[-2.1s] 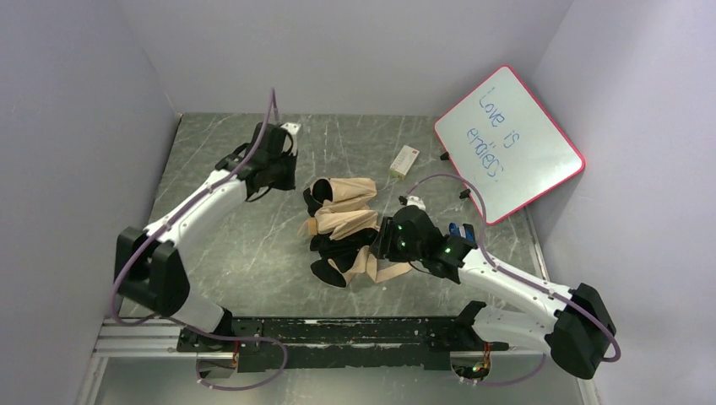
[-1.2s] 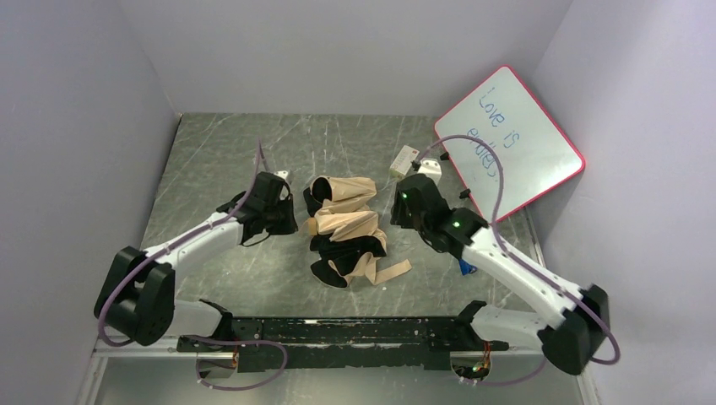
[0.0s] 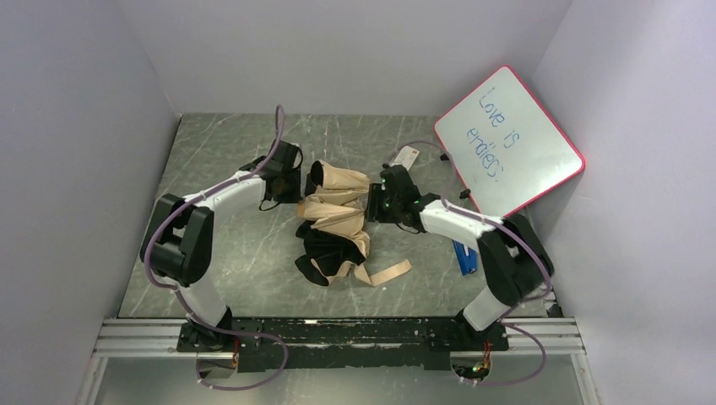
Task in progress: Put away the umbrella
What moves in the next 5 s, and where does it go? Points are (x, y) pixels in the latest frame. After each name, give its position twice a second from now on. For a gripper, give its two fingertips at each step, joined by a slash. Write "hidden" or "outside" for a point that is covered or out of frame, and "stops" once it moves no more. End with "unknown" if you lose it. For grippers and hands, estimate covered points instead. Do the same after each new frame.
robot's left gripper: (298, 200)/(298, 200) (276, 189)/(278, 189) (277, 193)/(277, 193) (277, 195)/(277, 195) (277, 197)/(277, 197) (277, 197)/(277, 197) (278, 198)/(278, 198) (279, 199)/(279, 199) (279, 199)/(280, 199) (283, 199)/(283, 199) (292, 192)/(292, 192)
robot's right gripper: (365, 215)/(380, 216) (379, 242)/(396, 241) (355, 273)/(373, 266) (349, 278)/(364, 271) (346, 289)/(352, 285) (340, 287)/(341, 286) (339, 289)/(341, 288) (363, 283)/(374, 282) (378, 262)/(394, 263) (381, 213)/(405, 214) (354, 164)/(378, 150)

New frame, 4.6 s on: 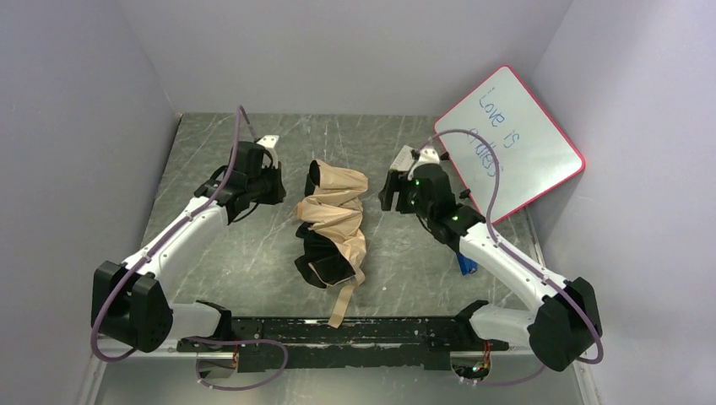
beige and black folding umbrella: (332, 224) (332, 224) (332, 225) (330, 241) (331, 241) (331, 231) (329, 227) (337, 230) (340, 232) (340, 233) (339, 237)
robot's left gripper: (285, 193)/(285, 193) (294, 193)/(294, 193) (295, 203)/(295, 203) (295, 203)/(295, 203) (294, 200)/(294, 200) (291, 177)/(298, 179) (303, 164)/(310, 167) (298, 153)/(314, 166) (319, 175)/(325, 204) (340, 195)/(337, 222) (333, 224)/(332, 250)
robot's right gripper: (379, 195)/(404, 194) (343, 163)/(363, 145) (336, 195)/(343, 175) (341, 238)/(343, 216) (338, 253)/(341, 225) (340, 243)/(343, 221) (340, 232)/(341, 225) (348, 235)/(348, 228) stops

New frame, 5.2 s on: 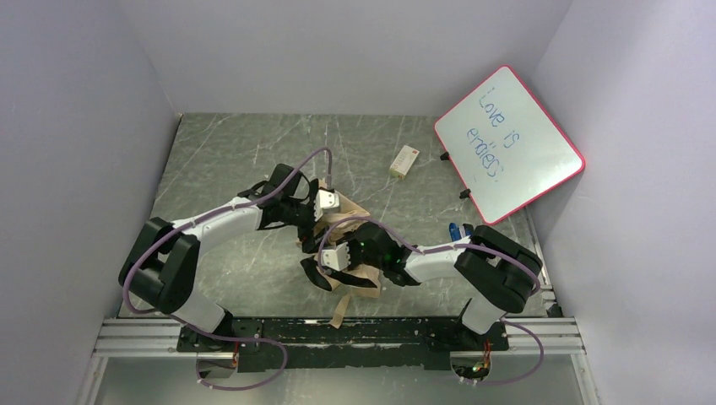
robot's left gripper: (331, 224)/(333, 251) (324, 221)/(327, 247) (324, 234)/(327, 259) (328, 240)/(329, 254) (329, 242)/(329, 250) (326, 234)/(327, 242) (323, 230)/(323, 238) (327, 228)/(326, 236) stops
robot's right gripper: (348, 239)/(347, 233) (348, 239)/(347, 233) (347, 239)/(347, 233) (347, 239)/(347, 233) (350, 249)/(349, 230) (353, 250)/(361, 227) (376, 211)/(395, 195) (354, 197)/(367, 177) (354, 221)/(355, 197) (351, 239)/(352, 215) (350, 248)/(351, 224)

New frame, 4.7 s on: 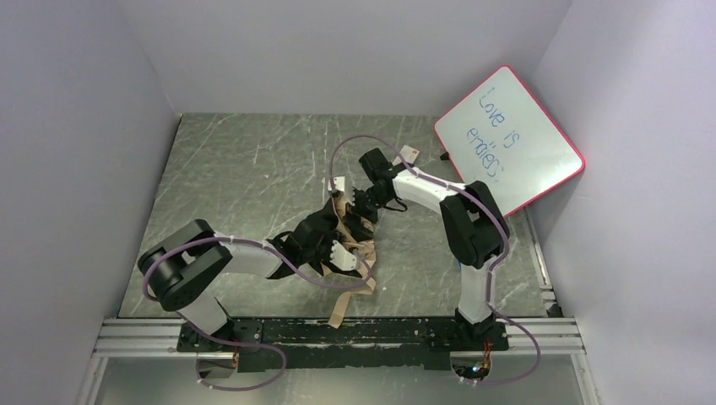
robot's left gripper: (331, 227)/(329, 234) (326, 220)/(324, 239) (309, 205)/(320, 236) (270, 201)/(301, 218) (260, 176)/(293, 185) (307, 189)/(329, 209) (324, 217)/(333, 241) (329, 226)/(330, 252) (331, 239)/(332, 255) (332, 246)/(332, 252) (326, 230)/(327, 237)
robot's right gripper: (351, 243)/(352, 219) (350, 248)/(352, 226) (350, 245)/(351, 230) (349, 246)/(350, 231) (348, 245)/(348, 231) (347, 245)/(348, 234) (347, 247)/(348, 237) (348, 249)/(348, 238) (348, 249)/(348, 239) (350, 258)/(352, 234) (352, 269)/(363, 239)

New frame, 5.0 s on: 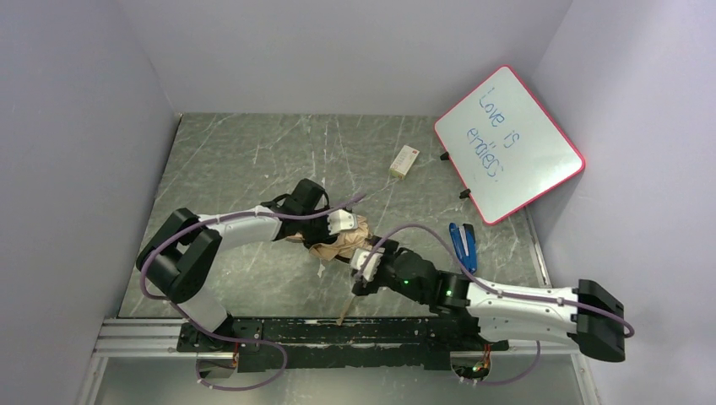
robot's right gripper: (353, 269)/(365, 239) (359, 248)/(384, 231) (378, 248)/(400, 244) (368, 274)/(386, 275) (361, 270)/(372, 272) (363, 268)/(363, 268) (364, 280)/(364, 280) (353, 294)/(353, 294) (352, 297)/(352, 297) (351, 303)/(351, 303) (354, 312)/(354, 312)

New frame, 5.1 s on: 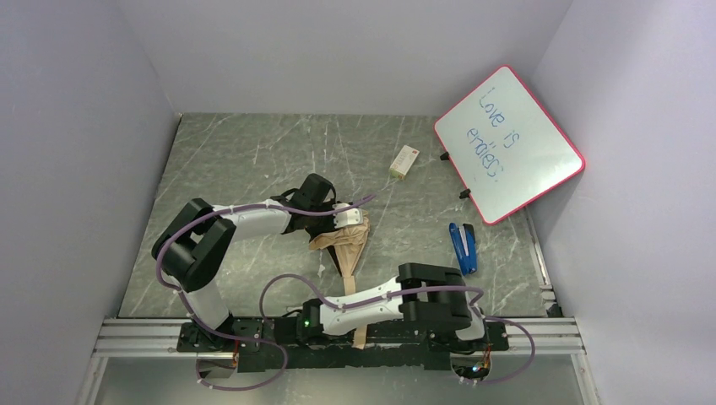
beige and black folding umbrella: (341, 234) (341, 220) (341, 219) (341, 218) (340, 219) (342, 223) stops
robot's left gripper: (327, 218)/(328, 225) (326, 204)/(327, 211) (325, 203)/(327, 210) (326, 203)/(327, 210) (327, 205)/(328, 212) (336, 211)/(336, 218) (337, 211)/(337, 217) (337, 212)/(337, 218) (336, 211)/(335, 222) (329, 198)/(341, 226) (283, 194)/(307, 208)
robot's right gripper: (353, 313)/(353, 312) (344, 337)/(344, 326) (337, 308)/(346, 294) (374, 234)/(392, 232) (388, 197)/(406, 196) (363, 179)/(373, 163) (357, 215)/(356, 195) (358, 234)/(359, 213) (357, 230)/(358, 223) (358, 230)/(358, 221) (361, 223)/(361, 213)

